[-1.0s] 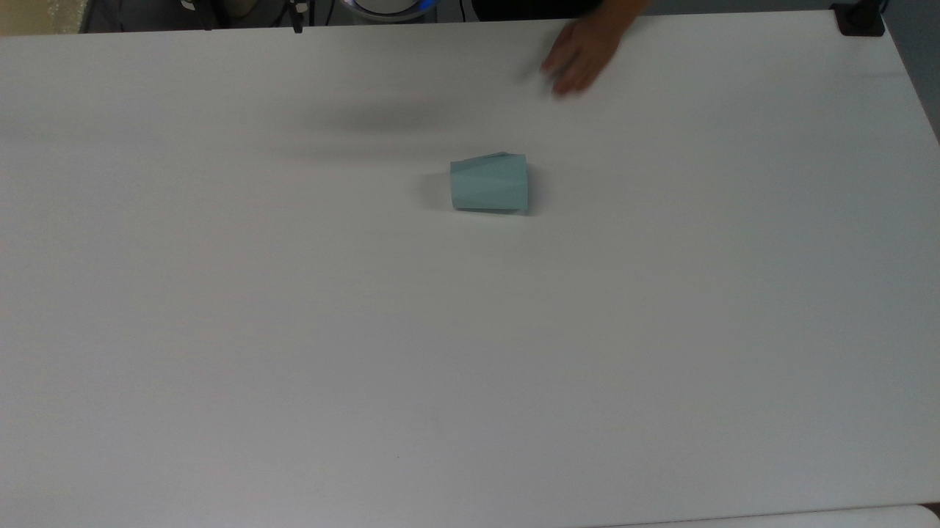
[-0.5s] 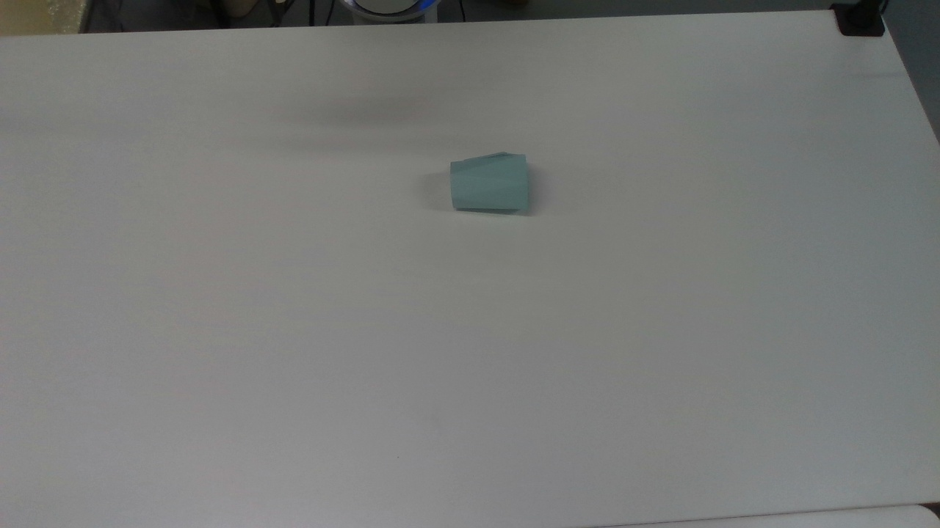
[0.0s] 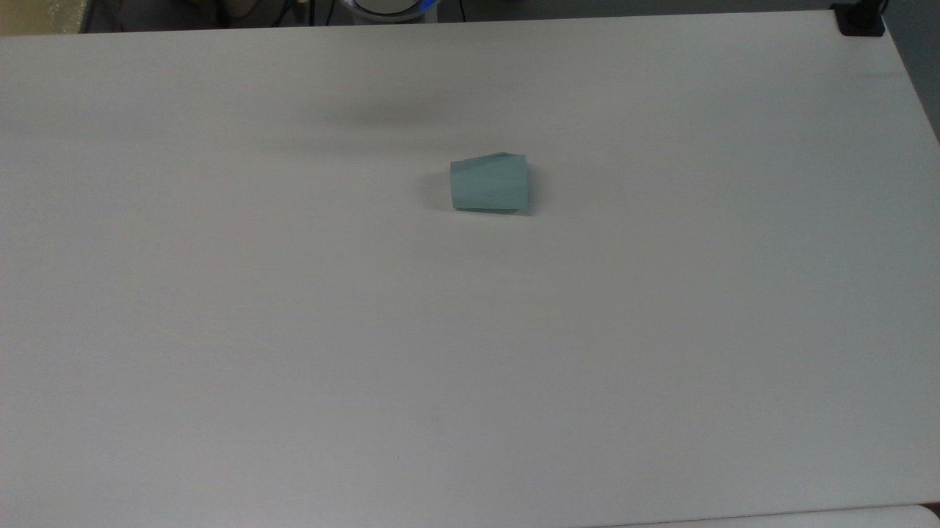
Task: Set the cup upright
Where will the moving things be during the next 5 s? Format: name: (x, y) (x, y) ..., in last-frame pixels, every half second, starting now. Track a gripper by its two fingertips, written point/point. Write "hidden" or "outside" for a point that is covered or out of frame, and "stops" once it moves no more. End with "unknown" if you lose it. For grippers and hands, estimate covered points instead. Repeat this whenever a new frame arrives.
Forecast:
teal hexagonal cup: (491, 182) (491, 182) (491, 182) (491, 182) (491, 182) (491, 182) (491, 184) (491, 184) (490, 187) (476, 186) (440, 181)
black robot gripper: (207, 16)/(300, 22) (338, 32)/(432, 45) (464, 65)/(536, 95) (533, 82)/(582, 121) (550, 111)/(582, 149) (525, 137)/(553, 170) (504, 158)/(529, 184) (491, 170)/(512, 189) (485, 175)/(497, 188) (469, 173)/(475, 180) (417, 168)/(424, 173)

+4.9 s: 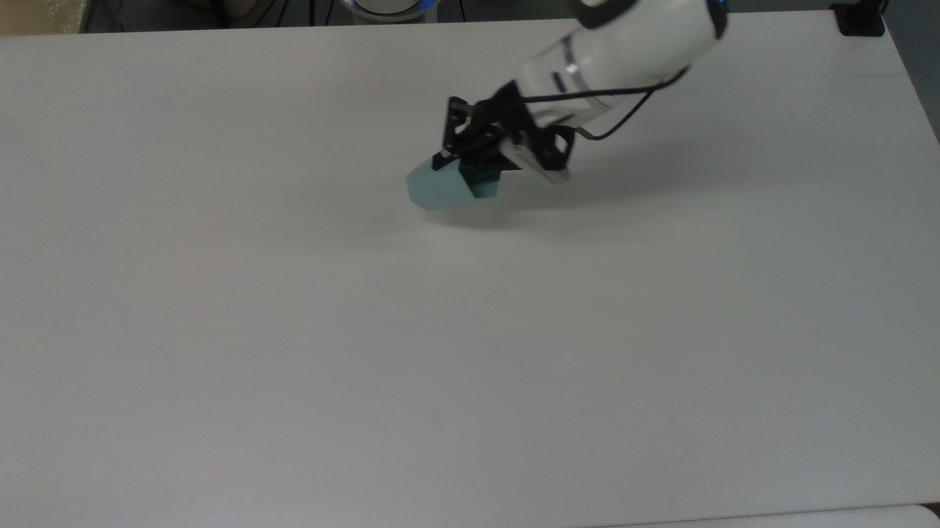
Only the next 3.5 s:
teal hexagonal cup: (452, 177) (405, 189) (364, 167) (354, 170) stops
black robot gripper: (435, 164)/(441, 170) (371, 179)/(380, 181) (327, 159)/(336, 162) (318, 160)/(326, 165) (318, 165)/(327, 170) (314, 164)/(336, 173) (294, 149)/(348, 169) (261, 112)/(336, 136)

